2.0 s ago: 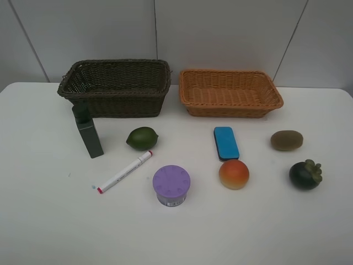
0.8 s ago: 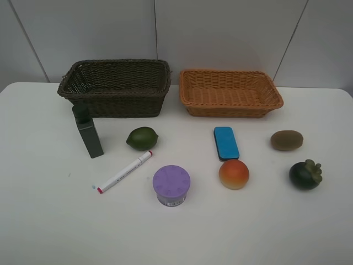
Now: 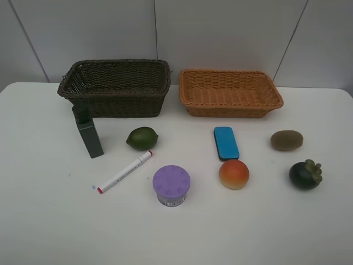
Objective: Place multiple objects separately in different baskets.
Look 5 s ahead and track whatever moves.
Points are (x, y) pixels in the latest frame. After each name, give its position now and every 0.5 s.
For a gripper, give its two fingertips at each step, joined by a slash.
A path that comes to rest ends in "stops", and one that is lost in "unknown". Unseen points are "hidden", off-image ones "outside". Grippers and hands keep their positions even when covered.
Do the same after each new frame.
black gripper: outside outside outside outside (321, 161)/(350, 163) (301, 165)/(343, 166) (291, 175)/(330, 176) (287, 178)/(325, 179) (287, 177)/(325, 179) (289, 177)/(322, 179) (290, 177)/(318, 179)

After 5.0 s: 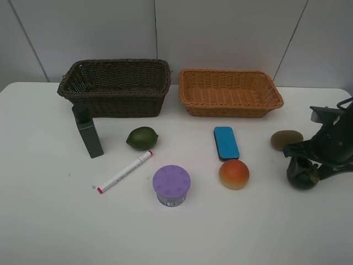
dark mangosteen: (303, 176) (305, 172) (308, 116) (293, 68) (265, 81) (260, 88) (255, 93) (252, 92) (253, 88) stops
black gripper: (290, 177)/(318, 179) (291, 174)/(321, 175) (295, 118)/(325, 120) (281, 68)/(309, 71) (256, 82)/(277, 85) (251, 90)/(272, 92) (246, 95)/(270, 97) (245, 94)/(273, 97) (252, 91)/(282, 93) (271, 95)/(305, 92) (286, 128)/(297, 113)

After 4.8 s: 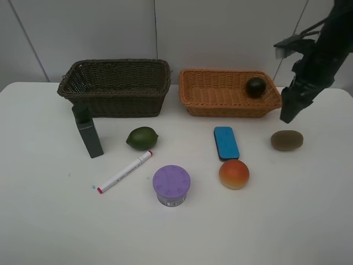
brown kiwi: (287, 140) (287, 140) (287, 140) (287, 140) (287, 141) (288, 142) (288, 142) (281, 118) (272, 89) (263, 73) (256, 87)
black gripper: (286, 123)/(301, 108) (285, 141)/(291, 124) (287, 153)/(290, 135) (285, 155)/(289, 137) (284, 156)/(288, 139) (284, 155)/(288, 141) (284, 155)/(288, 141) (274, 126)/(283, 118) (262, 92)/(278, 91) (250, 73)/(271, 76) (243, 86)/(265, 89)

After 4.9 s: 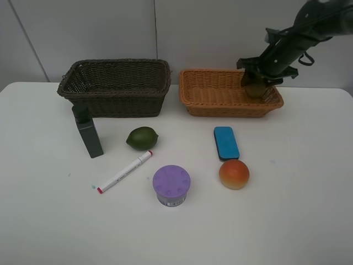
brown kiwi: (255, 86) (257, 89) (252, 92) (247, 95) (246, 98) stops
black gripper: (243, 85)/(264, 88) (245, 89)/(267, 91) (244, 90)/(269, 92) (243, 91)/(271, 92) (247, 80)/(276, 82) (259, 85)/(292, 87) (248, 102)/(286, 105) (226, 146)/(265, 148) (216, 168)/(254, 171) (214, 177)/(252, 179) (213, 178)/(250, 180)

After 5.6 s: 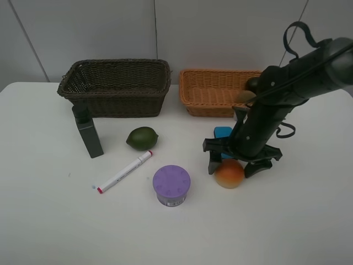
orange-red peach: (229, 173) (229, 174) (232, 152) (236, 124) (233, 89) (227, 85) (224, 93) (223, 94) stops
black gripper: (210, 174)/(246, 177) (214, 174)/(244, 176) (218, 153)/(247, 154) (222, 125)/(251, 125) (220, 90)/(246, 90) (216, 85)/(239, 84) (213, 93)/(235, 92) (210, 95)/(235, 93) (207, 94)/(236, 93) (210, 89)/(243, 90) (209, 114)/(244, 116)

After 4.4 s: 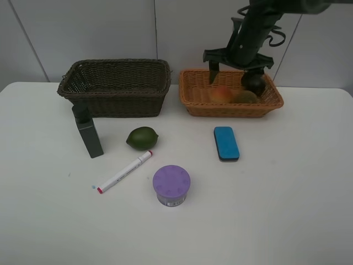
blue board eraser: (226, 144) (226, 144) (226, 144) (226, 144) (226, 144) (226, 144) (226, 145) (229, 116) (225, 67) (184, 50) (146, 59)
black gripper: (211, 84)/(243, 84) (209, 109)/(243, 111) (208, 128)/(243, 131) (209, 140)/(243, 141) (209, 149)/(242, 149) (213, 148)/(238, 149) (215, 149)/(237, 149) (217, 120)/(241, 120) (213, 71)/(238, 71) (173, 55)/(196, 55) (136, 65)/(157, 65)

